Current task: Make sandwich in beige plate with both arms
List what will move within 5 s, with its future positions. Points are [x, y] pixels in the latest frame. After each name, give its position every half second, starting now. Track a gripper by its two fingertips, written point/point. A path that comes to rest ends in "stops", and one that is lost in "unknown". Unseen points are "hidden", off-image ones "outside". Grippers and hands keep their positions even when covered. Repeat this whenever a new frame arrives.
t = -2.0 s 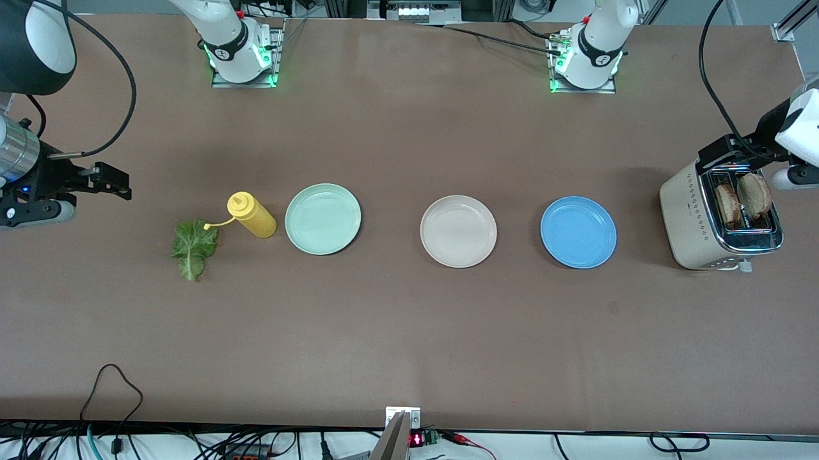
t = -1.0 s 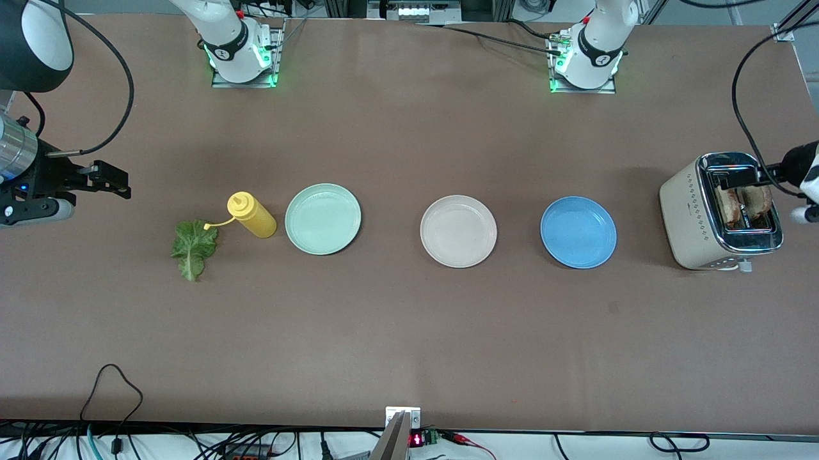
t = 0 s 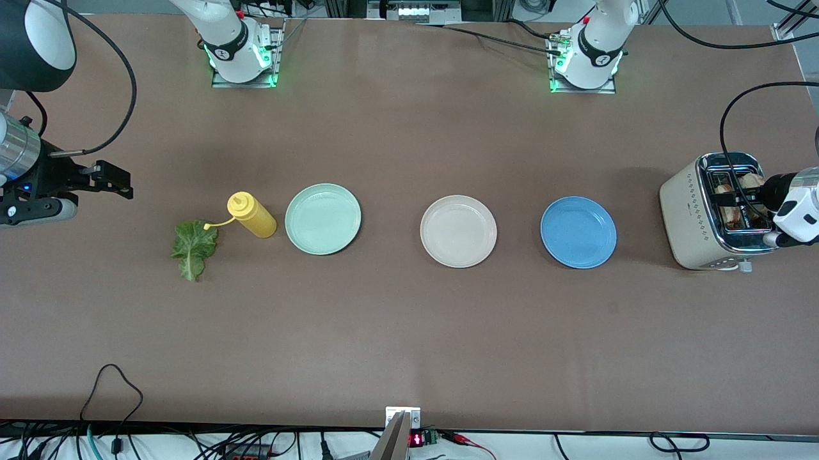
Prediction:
bread slice: [724, 207] [737, 202] [750, 197] [762, 192] [653, 186] [520, 210] [462, 219] [450, 224] [444, 222] [448, 224] [461, 230]
robot's left gripper: [713, 199]/[740, 195] [719, 200]/[738, 196] [732, 202]/[736, 201] [781, 176]/[785, 176] [665, 171]/[668, 172] [519, 194]/[522, 195] [465, 212]/[468, 213] [452, 214]/[455, 215] [450, 213]/[452, 213] [455, 218]/[465, 218] [472, 226]/[501, 227]

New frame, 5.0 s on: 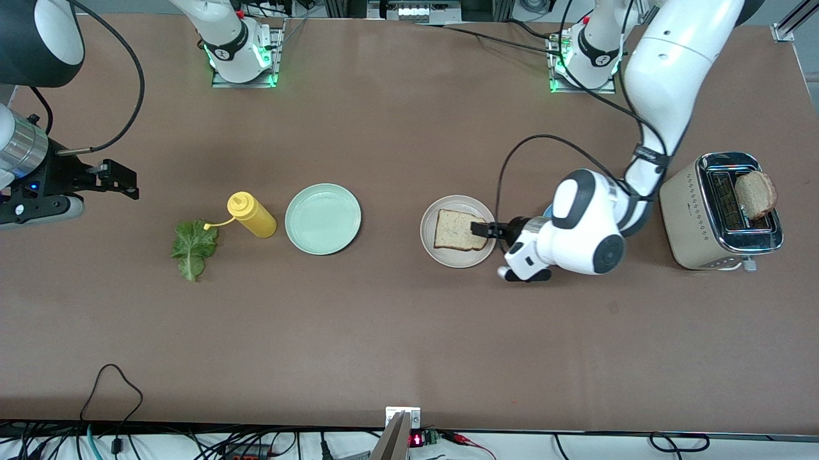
robot's left gripper: [471, 226]/[500, 227] [526, 232]/[561, 235] [614, 239]/[656, 241] [680, 232]/[729, 227] [696, 193]/[746, 186] [693, 180]/[743, 175] [693, 172]/[744, 169] [690, 171]/[742, 169] [691, 165]/[744, 164] stops
robot's right gripper: [83, 203]/[134, 195] [83, 204]/[133, 195] [89, 205]/[138, 197] [109, 188]/[150, 172] [119, 206]/[140, 177] [176, 219]/[185, 185] [210, 229]/[216, 195] [237, 231]/[240, 198] [254, 235]/[257, 201] [260, 232]/[262, 207] [262, 241]/[264, 219]

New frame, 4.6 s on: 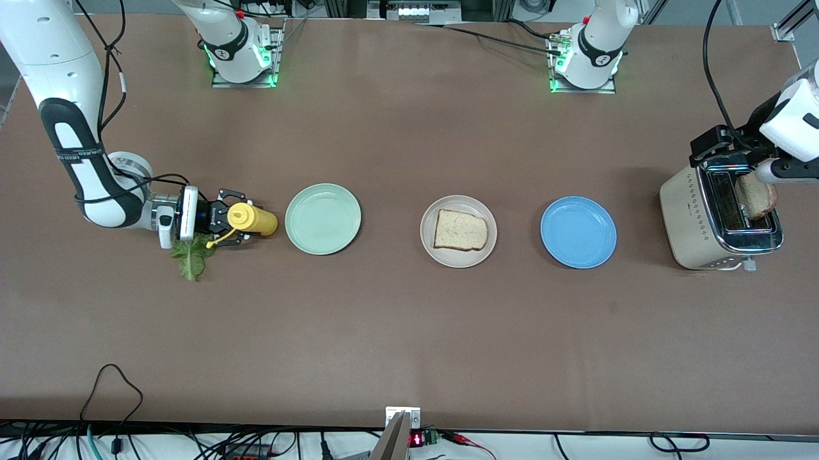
yellow mustard bottle: [252, 220] [260, 224] [276, 225] [344, 207] [381, 192] [406, 196] [418, 197] [394, 206] [356, 220] [282, 224] [242, 224]
robot's right gripper: [261, 232]/[263, 209] [261, 243]/[263, 220] [275, 235]/[280, 212] [329, 214]/[338, 192] [370, 202]/[379, 183] [395, 207]/[402, 190] [408, 206]/[413, 189] [398, 219]/[405, 203] [334, 230]/[343, 209] [256, 243]/[258, 219] [251, 235]/[249, 214]

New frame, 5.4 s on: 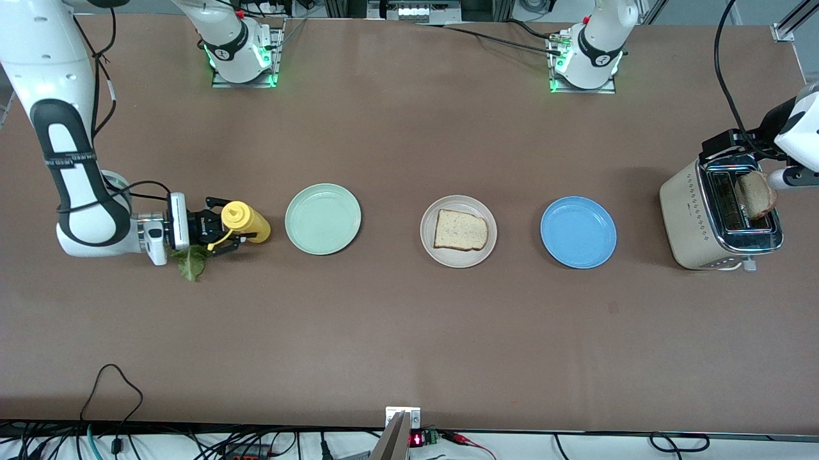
robot's left gripper: [702, 160]/[752, 157] [695, 162]/[745, 160] [692, 165]/[740, 163] [692, 175]/[739, 174] [683, 176]/[732, 176] [701, 174]/[751, 173] [709, 158]/[760, 157] [706, 157]/[758, 158] [692, 196]/[742, 197] stops
robot's right gripper: [256, 233]/[253, 213] [261, 232]/[259, 213] [252, 240]/[249, 206] [223, 241]/[221, 207] [164, 244]/[165, 208] [131, 245]/[138, 209] [117, 250]/[144, 230] [142, 249]/[179, 247] [152, 261]/[190, 262] [166, 264]/[202, 264] [169, 264]/[202, 264]

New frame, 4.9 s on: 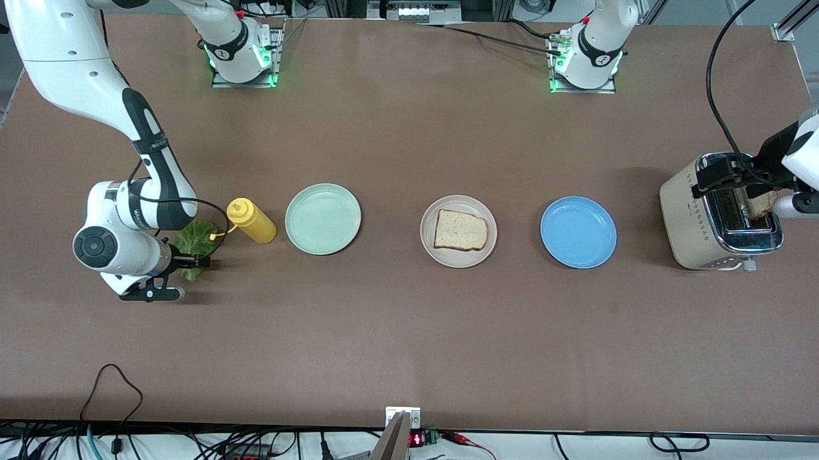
bread slice: [751, 198] [751, 198] [751, 198] [751, 198] [751, 198] [751, 198] [751, 198] [751, 197] [761, 193] [775, 180] [672, 184]
green lettuce leaf: [195, 245] [196, 244] [196, 247] [172, 208] [185, 175] [283, 164] [392, 178] [449, 198] [473, 215] [469, 225] [465, 226]
robot's left gripper: [694, 194]/[745, 194] [694, 189]/[745, 190] [713, 190]/[763, 188] [757, 192]/[804, 184] [768, 204]/[805, 194] [752, 202]/[785, 192] [754, 199]/[784, 189] [748, 197]/[763, 194] [761, 192]/[765, 192] [794, 170]/[799, 171] [688, 173]/[691, 175]
robot's right gripper: [168, 263]/[202, 264] [180, 265]/[196, 265] [185, 266]/[187, 266] [158, 241]/[160, 241] [163, 199]/[165, 199] [264, 188]/[266, 188] [385, 194]/[386, 195] [434, 210]/[435, 211] [449, 227]/[450, 228] [446, 223]/[453, 238] [431, 218]/[448, 246]

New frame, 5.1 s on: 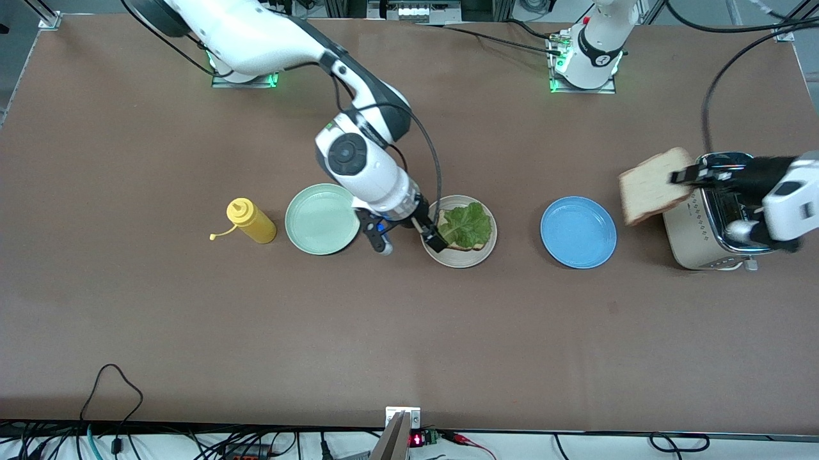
bread slice: [657, 185] [518, 216] [467, 228] [452, 219] [452, 216] [459, 220] stops
robot's left gripper: [669, 178]/[672, 179] [524, 212]/[527, 213] [468, 225]/[471, 226] [457, 213]/[459, 214] [460, 211]/[462, 212] [468, 217]/[472, 217] [458, 226]/[478, 232] [462, 234]/[485, 241] [497, 235]/[523, 245] [559, 240]/[591, 253] [598, 240]/[637, 250]
robot's right gripper: [424, 217]/[443, 245] [343, 203]/[375, 225] [202, 189]/[245, 194] [61, 188]/[114, 181] [75, 181]/[127, 172] [91, 182]/[143, 172] [89, 182]/[140, 172] [93, 182]/[144, 172] [100, 183]/[151, 173] stops

